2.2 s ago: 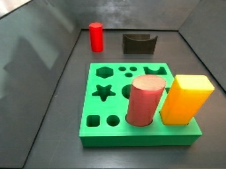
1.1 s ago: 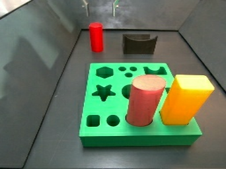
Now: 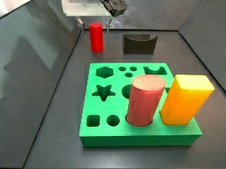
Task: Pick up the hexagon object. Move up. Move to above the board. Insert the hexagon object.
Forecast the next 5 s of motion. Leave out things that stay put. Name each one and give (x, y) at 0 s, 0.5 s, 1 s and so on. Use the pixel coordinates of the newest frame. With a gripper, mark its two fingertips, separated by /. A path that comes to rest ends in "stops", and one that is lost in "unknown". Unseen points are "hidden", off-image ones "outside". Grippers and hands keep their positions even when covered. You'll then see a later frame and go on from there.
red hexagonal peg: (96, 37) (97, 35) (97, 34) (97, 28) (94, 16) (87, 3) (82, 0) (86, 0) (99, 0) (111, 0) (114, 2)
gripper: (107, 34)/(86, 34) (102, 32)/(93, 33) (102, 31)/(93, 31) (103, 23)/(93, 24) (100, 13)/(90, 14) outside outside outside outside outside outside

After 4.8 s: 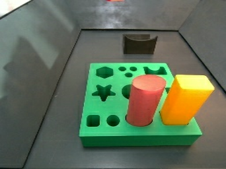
red hexagonal peg: (115, 0) (111, 4) (110, 17) (109, 33) (107, 46) (106, 53) (105, 56) (105, 56) (105, 56) (104, 58) (103, 61)
gripper: outside outside (125, 8)/(106, 7) (122, 32)/(106, 32) (117, 41)/(101, 40) (115, 49)/(100, 48) (114, 51)/(100, 51) (114, 51)/(100, 50) (115, 52)/(100, 50) (114, 52)/(100, 51) (112, 57)/(98, 56)

